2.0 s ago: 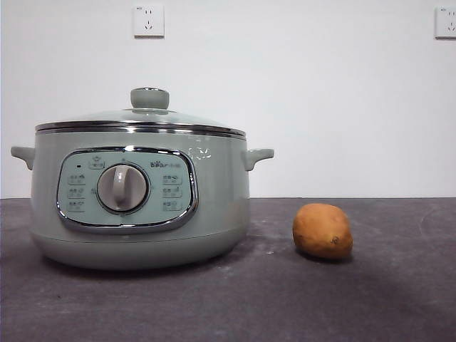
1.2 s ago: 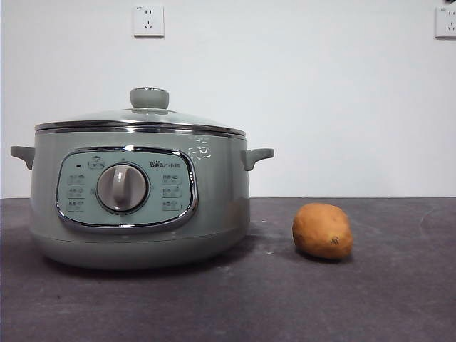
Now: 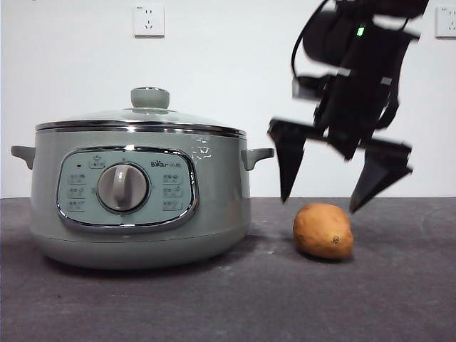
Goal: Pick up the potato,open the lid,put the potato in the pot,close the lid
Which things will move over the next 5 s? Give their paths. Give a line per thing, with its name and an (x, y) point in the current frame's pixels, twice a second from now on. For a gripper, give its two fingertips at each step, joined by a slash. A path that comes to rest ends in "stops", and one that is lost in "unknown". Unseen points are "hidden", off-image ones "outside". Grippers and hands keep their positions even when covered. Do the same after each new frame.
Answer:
potato: (323, 231) (331, 232) (371, 132) (403, 43) (411, 42) (364, 18) (235, 33) hidden hidden hidden hidden
glass pot lid: (141, 118) (141, 118) (141, 118) (141, 118) (141, 118) (125, 38) hidden hidden hidden hidden (108, 26)
left gripper: outside (30, 4)/(51, 0) (73, 29)/(99, 14) (124, 66)/(156, 50) (133, 97)/(168, 92) outside outside outside outside outside outside
right gripper: (284, 202)/(352, 212) (296, 220)/(349, 219) (332, 125)/(382, 122) (360, 36)/(412, 34) (368, 35)/(419, 32) outside (164, 25)/(212, 40) (149, 120)/(189, 130) (140, 170)/(178, 177) (184, 90)/(239, 97) outside

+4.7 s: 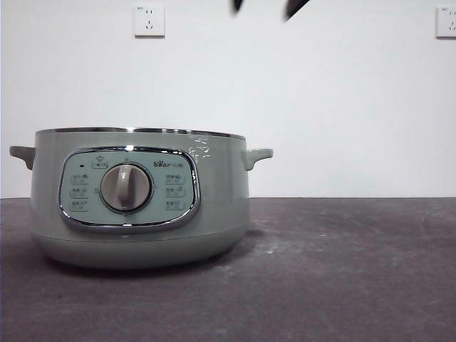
glass pot lid: hidden (109, 28) (131, 88) (135, 112) (138, 115) stops
left gripper: outside outside (127, 67)/(165, 68) (130, 101)/(168, 100) (133, 104)/(171, 103) (136, 106)/(173, 105) (133, 103)/(173, 101) (125, 92)/(174, 83) outside outside outside
right gripper: (235, 13)/(286, 19) outside outside outside outside outside outside outside outside (406, 23)/(411, 29) (411, 33)/(417, 40)

